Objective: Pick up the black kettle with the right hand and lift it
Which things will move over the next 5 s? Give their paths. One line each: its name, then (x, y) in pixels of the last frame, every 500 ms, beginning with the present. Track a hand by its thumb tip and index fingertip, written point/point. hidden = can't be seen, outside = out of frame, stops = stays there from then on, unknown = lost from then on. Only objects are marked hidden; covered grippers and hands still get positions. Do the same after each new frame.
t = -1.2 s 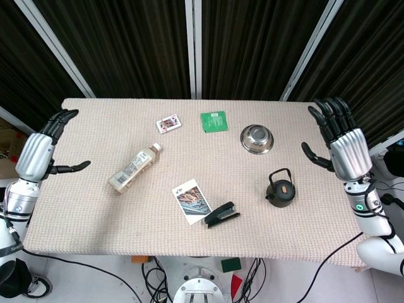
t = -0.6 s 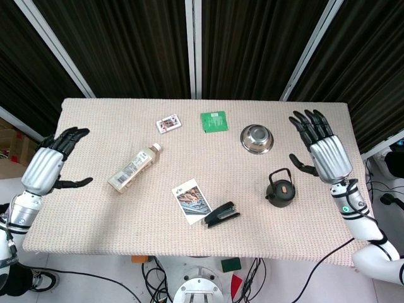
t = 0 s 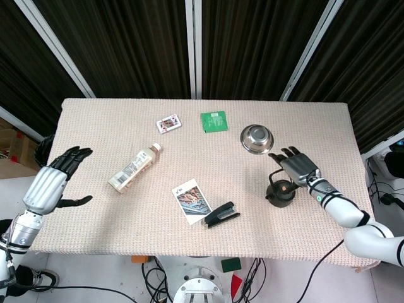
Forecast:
black kettle: (280, 191) (280, 191) (281, 192) (281, 193) (281, 194) (281, 194) (279, 194) (277, 193) (279, 183) (281, 180) (284, 175)
left robot hand: (92, 197)/(92, 151) (92, 196)/(92, 151) (92, 197)/(93, 151) (92, 198)/(94, 153) (93, 200)/(96, 154) (95, 201)/(98, 156) (95, 201)/(98, 156) (95, 201)/(99, 157) (96, 202)/(101, 158) stops
right robot hand: (285, 191)/(269, 155) (279, 190)/(268, 165) (279, 191)/(270, 174) (281, 193)/(273, 181) (282, 196)/(277, 186) (286, 198)/(280, 187) (285, 200)/(279, 191) (284, 197)/(279, 188) (284, 190)/(278, 181) (287, 188)/(282, 177) (286, 183)/(282, 173)

